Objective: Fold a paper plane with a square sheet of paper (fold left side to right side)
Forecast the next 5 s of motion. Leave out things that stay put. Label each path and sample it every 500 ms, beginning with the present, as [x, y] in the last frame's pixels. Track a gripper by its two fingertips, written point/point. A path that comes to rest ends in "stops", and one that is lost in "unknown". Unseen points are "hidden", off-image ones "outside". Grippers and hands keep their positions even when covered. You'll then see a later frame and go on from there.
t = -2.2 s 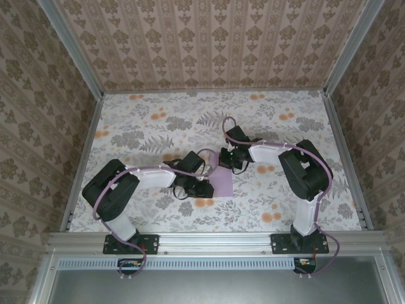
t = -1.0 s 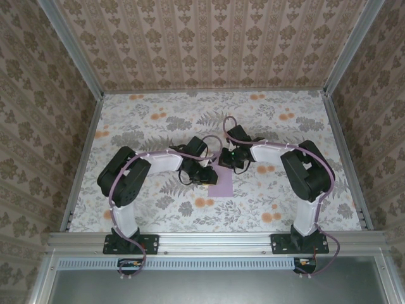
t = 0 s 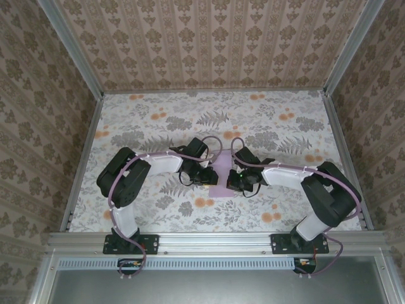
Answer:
robot's left gripper: [213, 185]/[216, 185] [215, 179]/[220, 179] [218, 172]/[220, 171] [216, 172]/[218, 172] [215, 171]/[216, 171] [213, 167]/[214, 167] [212, 160]/[213, 160] [213, 157]/[214, 157] [208, 150]/[210, 150] [196, 141]/[200, 140] [186, 163]/[198, 162]
robot's right gripper: [229, 187]/[229, 187] [229, 188]/[230, 188] [229, 188]/[229, 188] [229, 188]/[230, 188] [230, 188]/[230, 188] [230, 188]/[230, 188] [230, 188]/[230, 188] [230, 188]/[230, 188] [229, 188]/[229, 188] [228, 186]/[231, 187] [229, 167]/[241, 170]

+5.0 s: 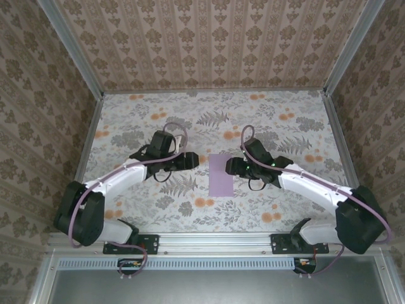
robot's left gripper: [185, 163]/[197, 161] [202, 174]/[211, 173] [213, 171]/[218, 170] [212, 175]/[217, 174] [212, 175]/[217, 175] [212, 176]/[217, 175] [212, 176]/[217, 175] [212, 176]/[217, 175] [213, 176]/[219, 175] [205, 167]/[216, 168] [198, 170]/[210, 175]
robot's right gripper: [229, 168]/[241, 170] [240, 168]/[259, 174] [241, 172]/[260, 178] [233, 178]/[248, 183] [227, 181]/[238, 185] [226, 183]/[235, 188] [223, 181]/[232, 185] [223, 178]/[233, 183] [224, 173]/[232, 179] [223, 170]/[231, 175] [221, 168]/[228, 173]

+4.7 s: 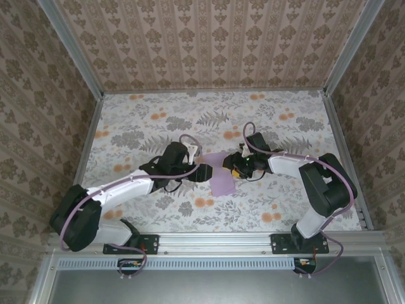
robot's left gripper: [199, 169]/[211, 171] [202, 175]/[214, 182] [220, 179]/[234, 193] [219, 179]/[233, 192] [225, 183]/[229, 186] [226, 186]/[226, 186] [222, 184]/[223, 184] [219, 184]/[220, 184] [217, 182]/[218, 183] [213, 183]/[214, 184] [212, 181]/[213, 181]
robot's right gripper: [223, 167]/[230, 172] [223, 170]/[227, 174] [225, 172]/[226, 173] [225, 172]/[226, 173] [225, 172]/[226, 173] [224, 169]/[229, 172] [237, 166]/[240, 168] [235, 189]/[235, 189] [230, 195]/[230, 195] stops

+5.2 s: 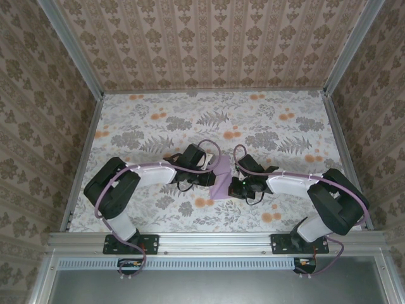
robot's right gripper: [230, 195]/[230, 195] [230, 195]/[230, 195] [230, 195]/[230, 195] [230, 195]/[230, 195] [230, 195]/[230, 195] [230, 195]/[230, 195] [230, 195]/[230, 195] [230, 195]/[230, 195] [231, 190]/[231, 190] [223, 182]/[223, 182] [218, 178]/[218, 178]

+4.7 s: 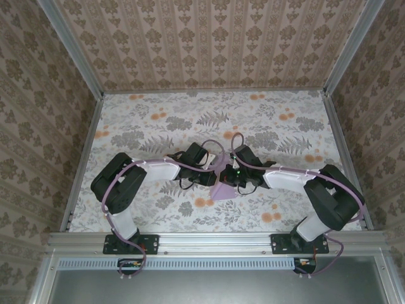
robot's left gripper: [213, 181]/[214, 182] [213, 181]/[214, 182] [213, 181]/[215, 181] [214, 181]/[215, 182] [210, 173]/[215, 175] [216, 192]/[221, 193] [219, 196]/[223, 197] [215, 196]/[219, 197] [214, 197]/[216, 197] stops
robot's right gripper: [220, 180]/[220, 180] [218, 180]/[218, 180] [220, 181]/[220, 181] [222, 183]/[222, 183] [222, 183]/[222, 183] [222, 183]/[222, 183] [222, 183]/[222, 183] [222, 183]/[222, 183] [222, 183]/[222, 183] [220, 187]/[220, 187] [220, 190]/[220, 190]

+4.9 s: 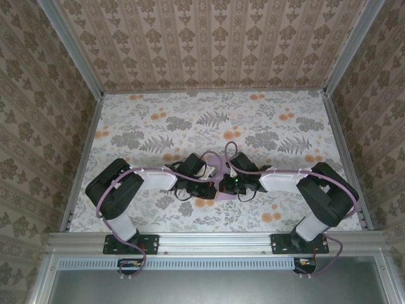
robot's left gripper: [215, 197]/[215, 197] [215, 197]/[215, 197] [215, 197]/[215, 197] [215, 197]/[215, 197] [215, 197]/[215, 197] [215, 197]/[215, 197] [217, 194]/[217, 194] [220, 192]/[220, 192] [218, 195]/[218, 195] [213, 198]/[213, 199] [208, 202]/[208, 202]
robot's right gripper: [220, 190]/[220, 190] [222, 189]/[222, 189] [225, 185]/[225, 185] [230, 180]/[230, 180] [235, 176]/[235, 176] [225, 181]/[225, 181] [226, 184]/[226, 185] stops

